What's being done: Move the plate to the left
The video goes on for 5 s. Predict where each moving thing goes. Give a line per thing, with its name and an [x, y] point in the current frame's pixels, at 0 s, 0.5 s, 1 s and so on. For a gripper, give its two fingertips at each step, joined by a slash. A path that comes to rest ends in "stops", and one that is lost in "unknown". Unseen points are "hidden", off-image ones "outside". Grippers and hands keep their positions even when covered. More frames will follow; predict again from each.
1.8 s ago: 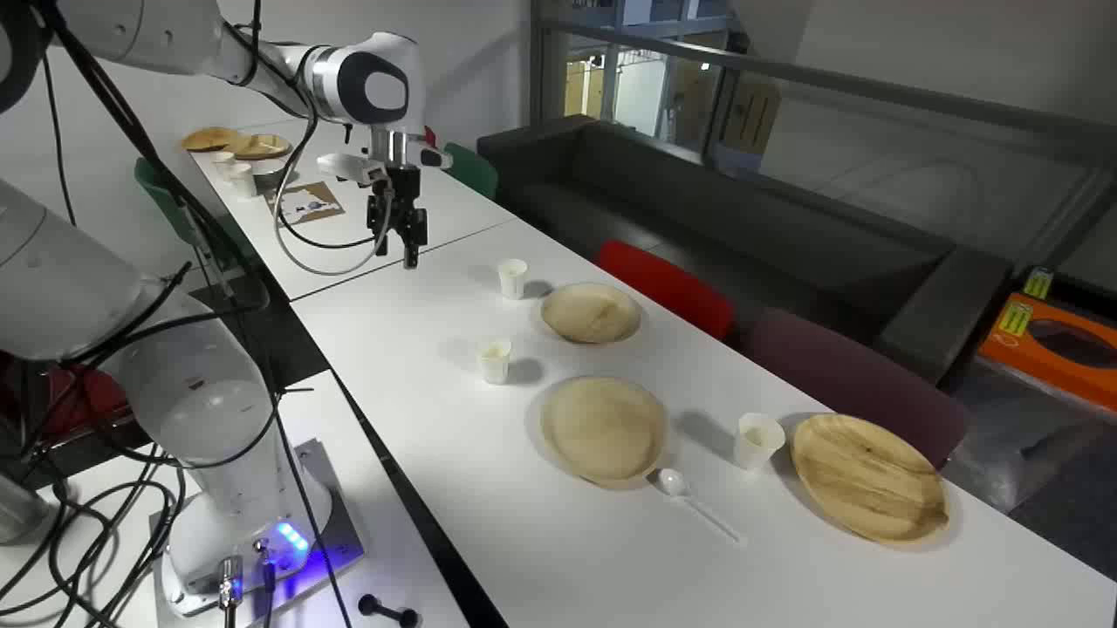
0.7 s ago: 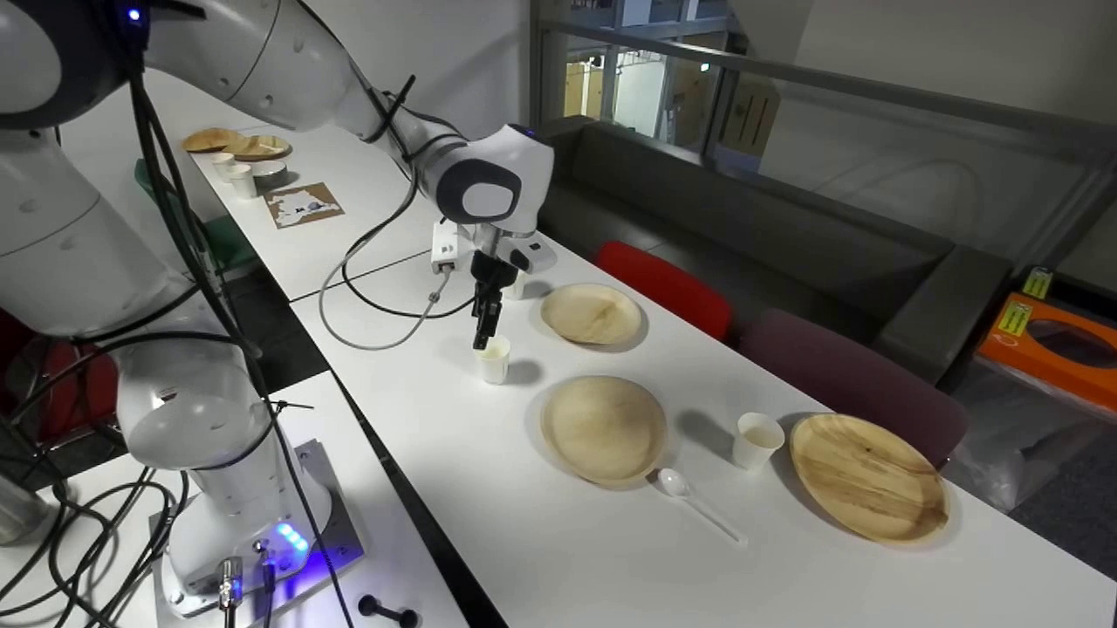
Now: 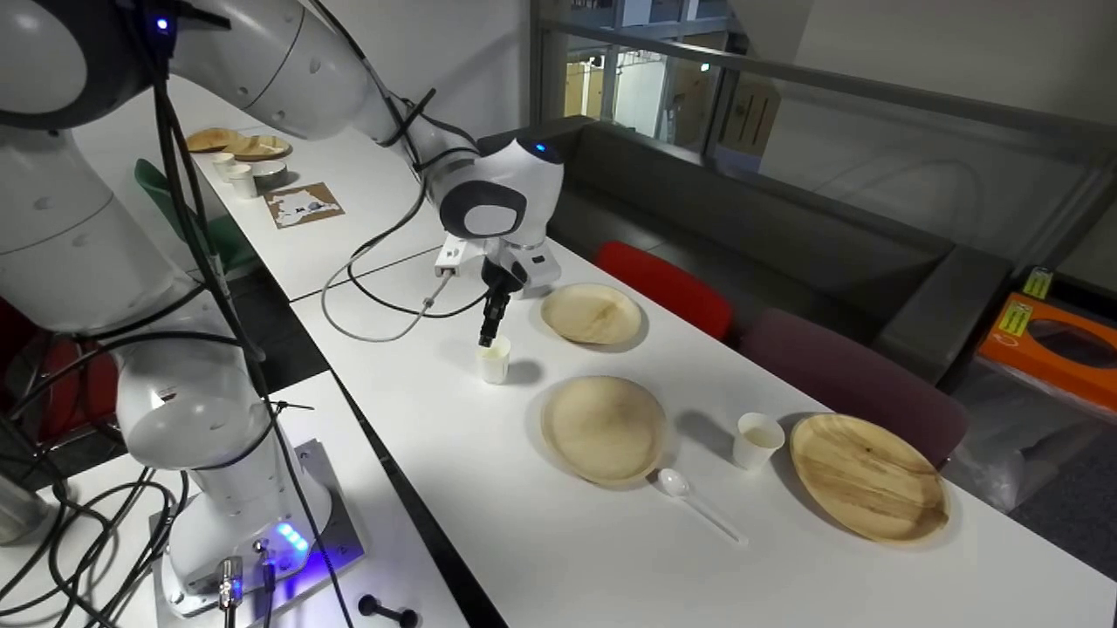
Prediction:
round pale wooden plate: [604, 427] [604, 427] [604, 427] [604, 427] [604, 427] [604, 427] [604, 427] [600, 408] [583, 364] [547, 302] [471, 281]
gripper: [486, 346]/[493, 315] [521, 359]/[540, 326] [555, 414]/[588, 386] [561, 434]/[600, 410] [554, 462]/[593, 437] [551, 475]/[588, 451] [560, 474]/[576, 463] [573, 445]/[577, 442] [559, 380]/[561, 378] [544, 314]/[545, 311] [470, 290]/[471, 287]

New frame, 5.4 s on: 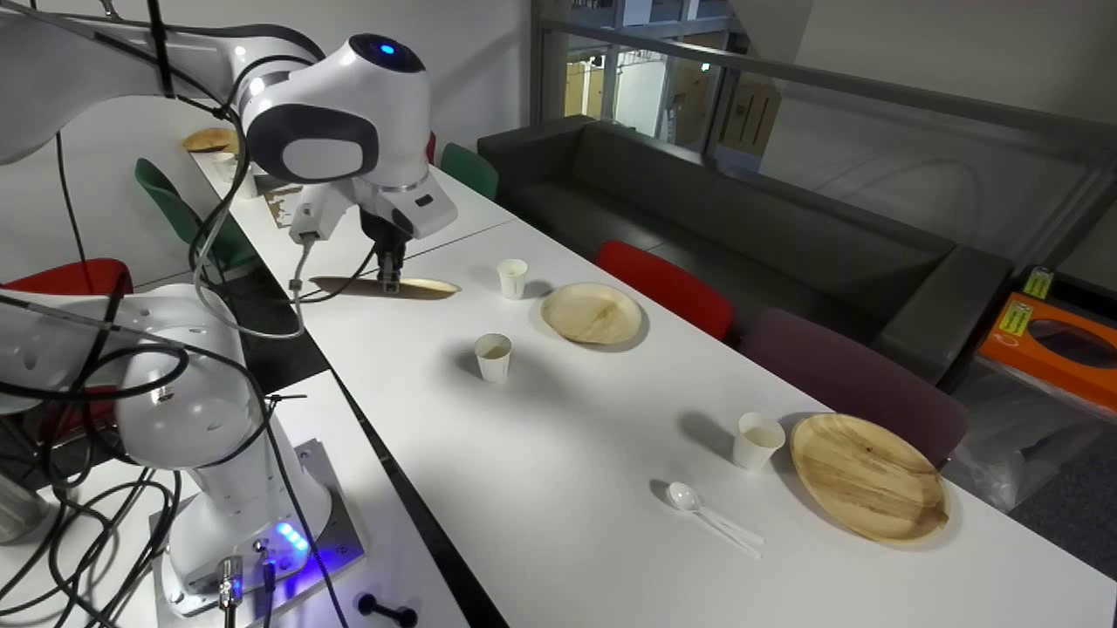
round pale wooden plate: [384, 288] [349, 305] [363, 328] [374, 331] [384, 334] [379, 333] [378, 333] [380, 332] [385, 333] [395, 332] [401, 333]
gripper: [395, 292]/[395, 289] [371, 298]/[370, 296] [394, 319]/[393, 317] [413, 334]/[412, 332] [419, 329]/[418, 328] [413, 329]/[412, 327] [414, 327]/[412, 325] [417, 329]/[415, 328] [424, 338]/[422, 337] [432, 352]/[430, 351] [433, 360]/[425, 352]

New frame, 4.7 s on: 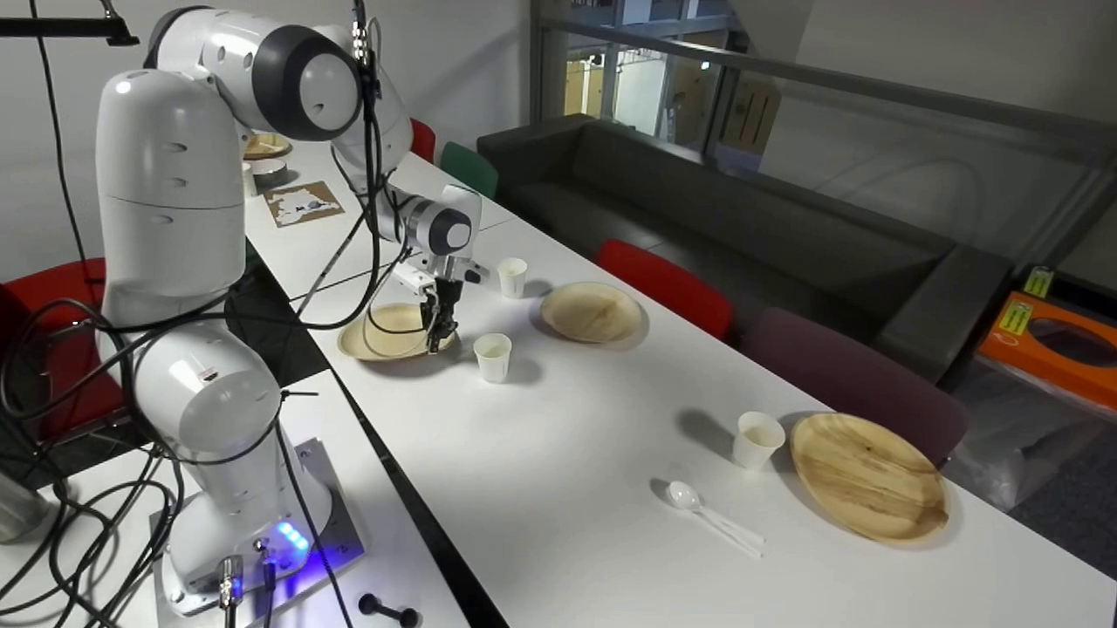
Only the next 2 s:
gripper: [433, 354]/[431, 353] [433, 359]/[422, 349] [435, 349]/[419, 335] [447, 319]/[433, 301] [494, 330]/[485, 300]

